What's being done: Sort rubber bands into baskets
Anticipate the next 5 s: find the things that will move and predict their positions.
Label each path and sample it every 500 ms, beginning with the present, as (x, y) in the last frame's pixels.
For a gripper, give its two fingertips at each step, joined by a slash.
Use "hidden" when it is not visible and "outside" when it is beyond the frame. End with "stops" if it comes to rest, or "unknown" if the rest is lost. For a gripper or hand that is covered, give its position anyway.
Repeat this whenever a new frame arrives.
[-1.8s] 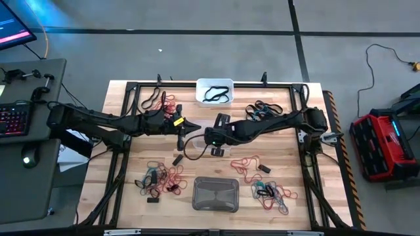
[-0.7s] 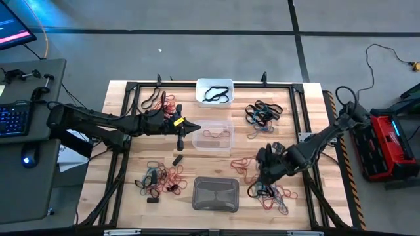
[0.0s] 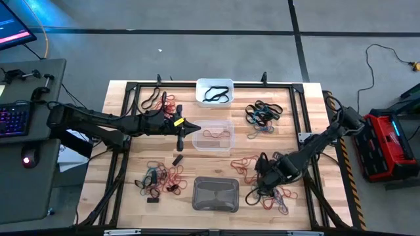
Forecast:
thin grey rubber band: (259, 190) hidden hidden hidden (252, 189) (235, 189) (222, 192) (217, 194) stops
robot's right gripper: (264, 180)/(267, 173) (259, 185)/(260, 180) (258, 185)/(259, 184) (253, 183)/(253, 183) (247, 179)/(247, 179) (229, 182)/(229, 182) (222, 183)/(222, 183) (218, 186)/(218, 186) (218, 191)/(218, 186) (228, 179)/(228, 178) (233, 156)/(233, 156)

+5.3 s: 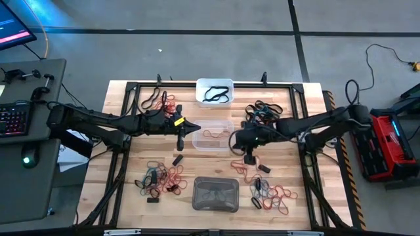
black rubber band: (266, 110) (266, 110) (266, 110) (266, 110) (263, 109) (260, 107) (256, 104) (252, 102) (240, 96) (226, 93) (215, 95)
black rubber band: (270, 108) (270, 108) (270, 108) (270, 108) (268, 106) (266, 105) (260, 103) (251, 100) stops
robot's left gripper: (201, 128)/(201, 128) (203, 121)/(203, 121) (206, 118)/(206, 118) (206, 118)/(206, 118) (207, 120)/(207, 120) (207, 117)/(207, 117) stops
robot's right gripper: (233, 147)/(233, 147) (239, 127)/(239, 127) (256, 104)/(257, 103) (259, 106)/(263, 102) (259, 102)/(260, 102) (254, 96)/(254, 96) (249, 84)/(249, 84) (259, 85)/(259, 85) (241, 84)/(241, 84) (224, 76)/(224, 76) (212, 81)/(212, 81)

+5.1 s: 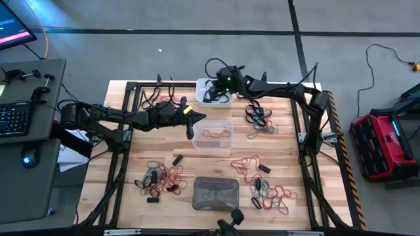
black rubber band: (248, 99) (248, 99) (248, 99) (248, 99) (248, 99) (248, 99) (248, 99) (247, 97) (239, 87) (216, 90) (212, 94)
robot's right gripper: (212, 83)/(212, 83) (222, 87)/(222, 87) (219, 87)/(223, 82) (225, 79)/(225, 79) (242, 87)/(242, 87) (249, 100)/(252, 96) (249, 104)/(253, 100) (249, 98)/(249, 98) (243, 84)/(243, 84) (221, 86)/(221, 86) (217, 92)/(217, 92)

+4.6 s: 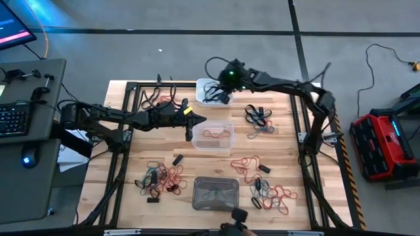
robot's left gripper: (206, 119)/(206, 119) (206, 119)/(206, 119) (206, 119)/(206, 119) (205, 115)/(205, 115) (198, 119)/(198, 119) (180, 122)/(180, 122) (171, 117)/(172, 117) (164, 116)/(166, 119) (164, 106)/(166, 109) (162, 106)/(164, 108) (164, 106)/(164, 106)
robot's right gripper: (219, 87)/(219, 87) (218, 93)/(218, 92) (217, 95)/(219, 90) (221, 88)/(221, 88) (232, 101)/(232, 101) (232, 108)/(232, 108) stops

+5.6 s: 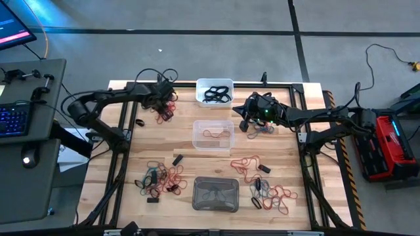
short black rubber band: (163, 107) (163, 107) (169, 100) (181, 94) (200, 90) (205, 91) (208, 92) (211, 94) (214, 95) (214, 96) (213, 98)
robot's left gripper: (162, 106)/(163, 108) (162, 108)/(163, 110) (167, 104)/(167, 104) (185, 97)/(185, 97) (204, 91)/(204, 91) (211, 92)/(211, 92) (211, 91)/(211, 93) (212, 91)/(213, 92) (221, 89)/(221, 89) (223, 87)/(223, 87) (226, 87)/(226, 87)

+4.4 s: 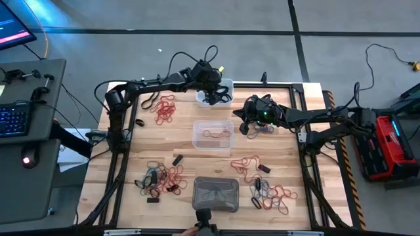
robot's left gripper: (221, 87)/(221, 87) (226, 89)/(226, 89) (227, 88)/(227, 88) (201, 90)/(201, 90) (171, 92)/(171, 92) (158, 95)/(158, 96) (152, 94)/(156, 97) (149, 95)/(154, 99) (150, 96)/(155, 100) (155, 95)/(158, 98) (159, 97)/(161, 99)

